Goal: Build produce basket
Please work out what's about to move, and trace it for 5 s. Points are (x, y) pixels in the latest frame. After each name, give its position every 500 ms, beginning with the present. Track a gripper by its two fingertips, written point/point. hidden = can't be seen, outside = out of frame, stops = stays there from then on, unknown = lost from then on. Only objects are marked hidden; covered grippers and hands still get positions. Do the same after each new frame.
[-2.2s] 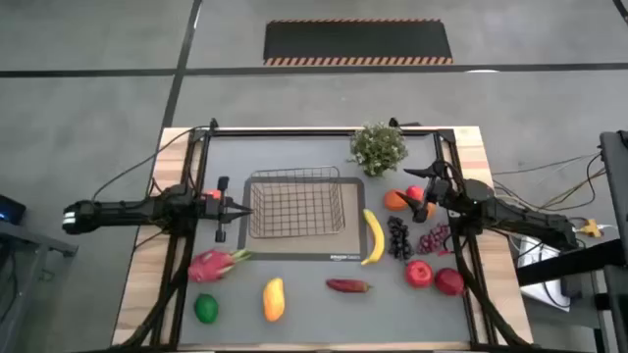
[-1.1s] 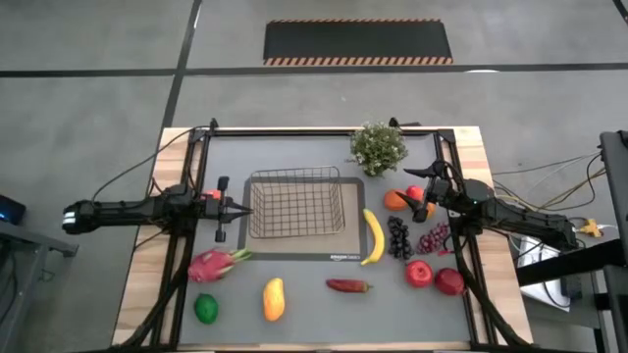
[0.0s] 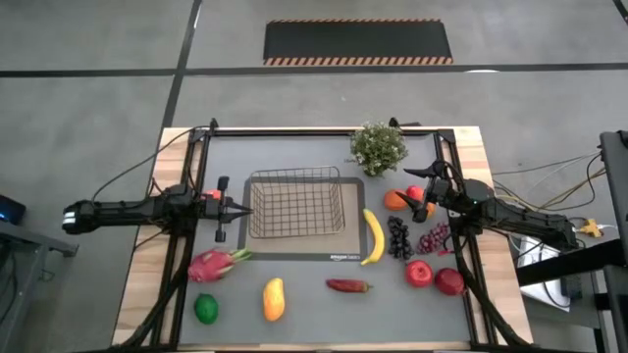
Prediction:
robot's left gripper: (255, 213)/(255, 213) (255, 213)/(255, 213) (255, 213)/(255, 213) (255, 211)/(255, 211) (252, 207)/(252, 207) (246, 200)/(246, 200) (249, 201)/(249, 201) (241, 194)/(241, 194) (235, 191)/(235, 191) stops
robot's right gripper: (393, 193)/(400, 173) (393, 193)/(400, 173) (393, 193)/(400, 173) (393, 192)/(400, 172) (394, 189)/(399, 176) (395, 189)/(399, 176) (395, 189)/(399, 176) (398, 181)/(399, 174) (405, 181)/(400, 171) (372, 203)/(371, 190) (361, 232)/(372, 222)

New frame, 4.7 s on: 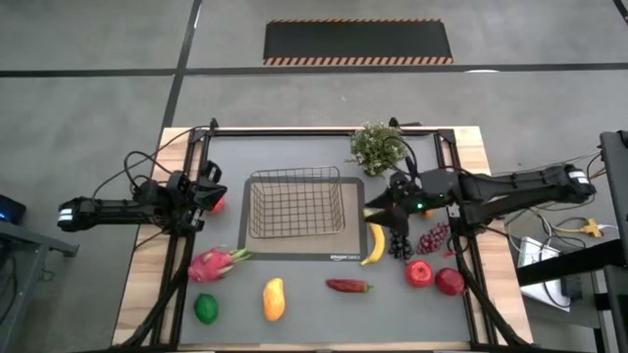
yellow banana: (376, 236) (376, 236) (376, 236) (376, 236) (379, 237) (382, 237) (383, 230) (374, 212) (329, 201) (317, 198) (317, 199)
robot's right gripper: (363, 219)/(365, 207) (369, 232)/(384, 221) (369, 236)/(384, 224) (367, 231)/(382, 218) (372, 232)/(385, 221) (376, 230)/(381, 226) (377, 222)/(382, 219) (371, 204)/(375, 200) (318, 189)/(321, 183) (310, 186)/(314, 181) (312, 189)/(316, 183)

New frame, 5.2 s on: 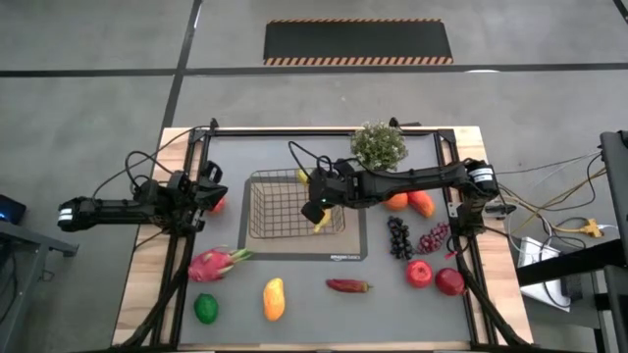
yellow banana: (318, 200) (291, 215) stops
pink dragon fruit: (214, 265) (214, 265) (214, 265) (214, 265) (214, 265) (214, 265) (214, 265) (214, 265) (215, 266) (218, 267) (227, 265)
robot's left gripper: (235, 191)/(235, 191) (235, 191)/(235, 191) (242, 193)/(242, 193) (243, 187)/(243, 187) (267, 221)/(267, 221) (247, 275)/(247, 275) (199, 283)/(199, 283) (195, 266)/(203, 280) (198, 259)/(207, 277) (203, 265)/(210, 278) (210, 264)/(214, 275)
robot's right gripper: (310, 190)/(316, 182) (314, 191)/(322, 179) (332, 226)/(336, 212) (342, 239)/(344, 224) (351, 233)/(352, 217) stops

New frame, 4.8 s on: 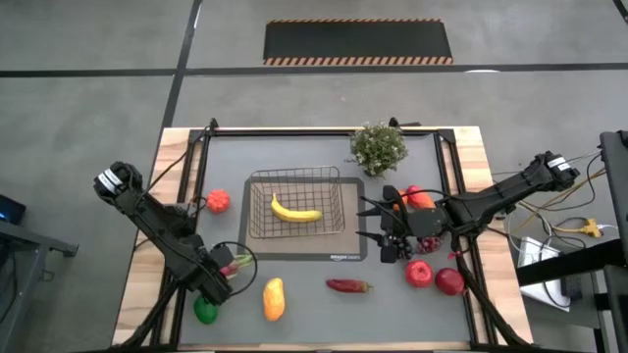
pink dragon fruit: (219, 268) (238, 260) (261, 239) (284, 219) (294, 211) (295, 210) (300, 205) (312, 193) (319, 186) stops
robot's left gripper: (204, 266)/(209, 276) (228, 258)/(231, 269) (260, 238)/(263, 251) (274, 214)/(281, 225) (282, 215)/(290, 225) (282, 214)/(290, 224) (278, 208)/(292, 226) stops
robot's right gripper: (356, 231)/(357, 216) (354, 234)/(355, 219) (338, 250)/(336, 223) (315, 239)/(317, 210) (297, 222)/(302, 195) (294, 215)/(297, 203) (299, 216)/(300, 207) (310, 189)/(313, 182) (316, 182)/(319, 176) (318, 184)/(325, 173) (320, 187)/(327, 174)

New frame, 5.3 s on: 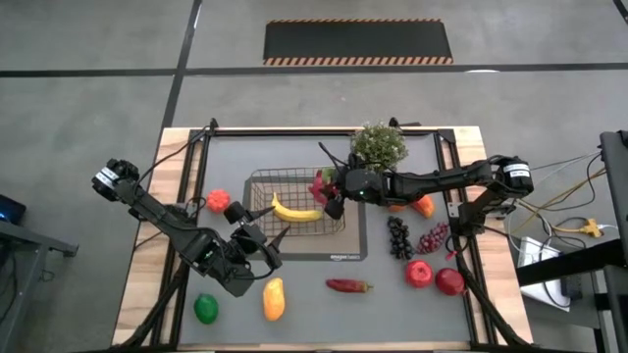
robot's left gripper: (276, 207)/(289, 224) (276, 207)/(289, 224) (276, 207)/(289, 225) (289, 231)/(297, 251) (289, 277)/(291, 297) (269, 298)/(284, 306) (266, 295)/(282, 303) (266, 295)/(282, 303) (266, 296)/(282, 303) (264, 299)/(280, 305) (265, 293)/(276, 300)
robot's right gripper: (319, 187)/(327, 173) (319, 186)/(327, 174) (316, 187)/(328, 170) (324, 190)/(333, 171) (347, 233)/(349, 208) (357, 256)/(355, 230) stops

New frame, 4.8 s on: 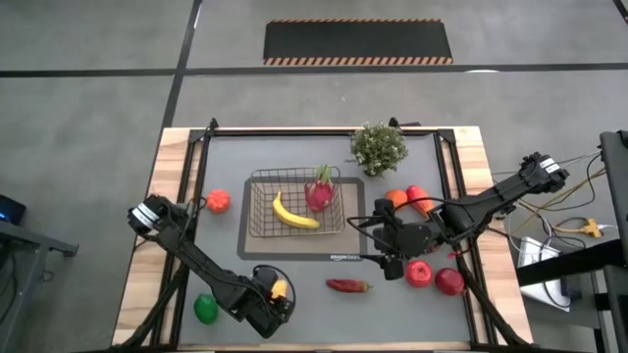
yellow-orange mango: (274, 299) (276, 285) (288, 232) (286, 190) (287, 193) (288, 196) stops
robot's left gripper: (266, 297)/(281, 304) (267, 287)/(274, 296) (287, 215)/(290, 228) (283, 185)/(283, 197) (284, 188)/(284, 200) (286, 185)/(285, 201) (297, 194)/(297, 213) (318, 246)/(313, 269) (317, 251)/(312, 275) stops
robot's right gripper: (360, 255)/(357, 229) (360, 255)/(357, 229) (359, 255)/(356, 229) (359, 255)/(356, 229) (359, 255)/(356, 229) (358, 255)/(357, 229) (362, 263)/(362, 239) (356, 281)/(355, 258) (351, 284)/(351, 263) (353, 286)/(353, 264) (358, 295)/(357, 273)

